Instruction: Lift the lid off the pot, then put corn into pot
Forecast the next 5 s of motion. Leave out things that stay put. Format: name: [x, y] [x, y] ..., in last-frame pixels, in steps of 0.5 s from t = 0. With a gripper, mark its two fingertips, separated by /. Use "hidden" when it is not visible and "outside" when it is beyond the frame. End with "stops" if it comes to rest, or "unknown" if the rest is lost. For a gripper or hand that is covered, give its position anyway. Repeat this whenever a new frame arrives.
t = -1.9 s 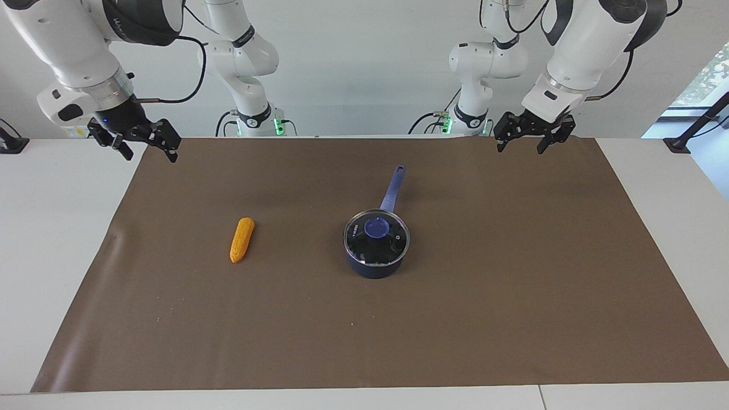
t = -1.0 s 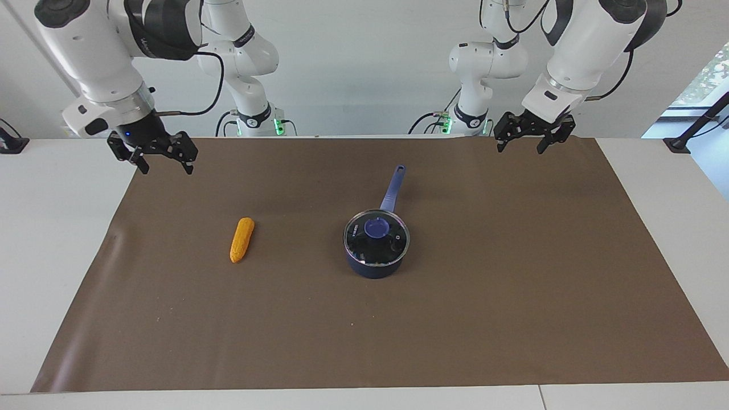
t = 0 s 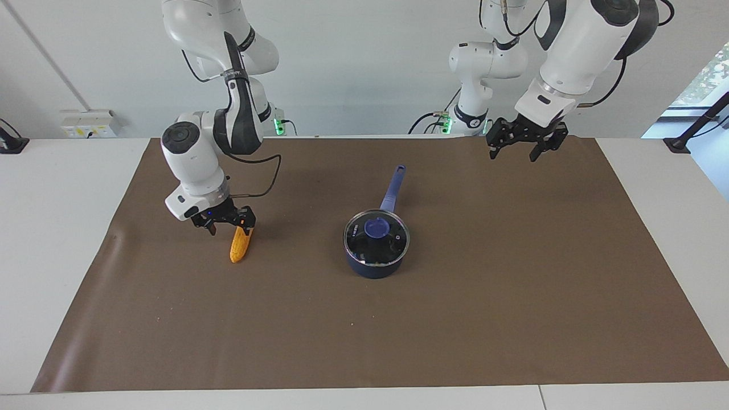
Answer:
robot's left gripper: [486, 161]/[523, 163] [402, 196]/[437, 192] [367, 208]/[400, 199] [364, 233]/[393, 220] [366, 238]/[394, 222] [369, 242]/[394, 225] [368, 244]/[391, 228] stops
robot's right gripper: [217, 234]/[246, 235] [223, 234]/[250, 234] [236, 235]/[251, 235] stops

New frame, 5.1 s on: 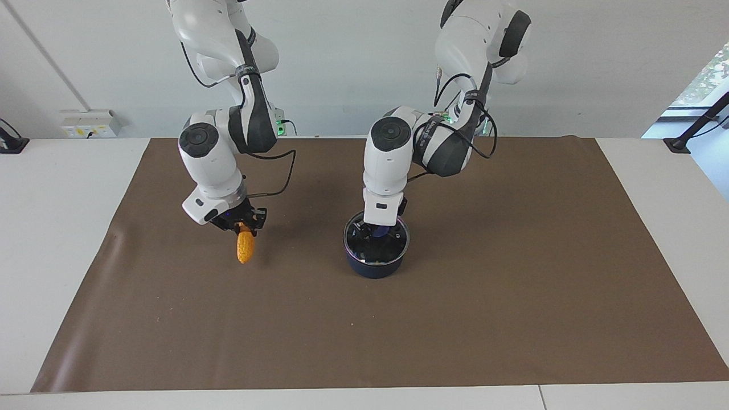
yellow corn cob: [245, 243] [252, 240] [289, 232] [340, 233] [378, 244] [380, 246] [376, 246] stops
glass lid with blue knob: [377, 236] [385, 227] [423, 223] [474, 228] [510, 240] [529, 238] [529, 239] [541, 236] [537, 235] stops
robot's left gripper: [369, 240]/[387, 228] [372, 228]/[391, 216] [420, 221]/[440, 208] [469, 228]/[491, 219] [503, 240]/[526, 235] [524, 237]/[546, 234] [523, 237]/[544, 235] [538, 236]/[556, 230] [535, 237]/[551, 228] stops
robot's right gripper: [240, 234]/[253, 233] [241, 233]/[255, 232] [278, 223]/[292, 223] [351, 219]/[365, 219] [371, 237]/[384, 238] [319, 228]/[355, 231] [201, 168]/[243, 169] [161, 154]/[202, 155] [138, 147]/[180, 148] [130, 144]/[171, 146] [131, 143]/[172, 145]

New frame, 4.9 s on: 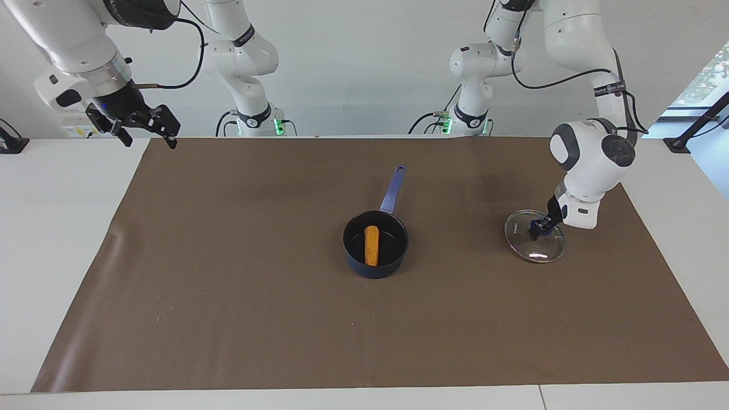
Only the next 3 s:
robot's left gripper: [534, 238]/[549, 228] [539, 239]/[564, 228] [520, 208]/[555, 202] [504, 157]/[543, 157] [498, 164]/[536, 165] [510, 165]/[547, 165] [514, 165]/[551, 164]

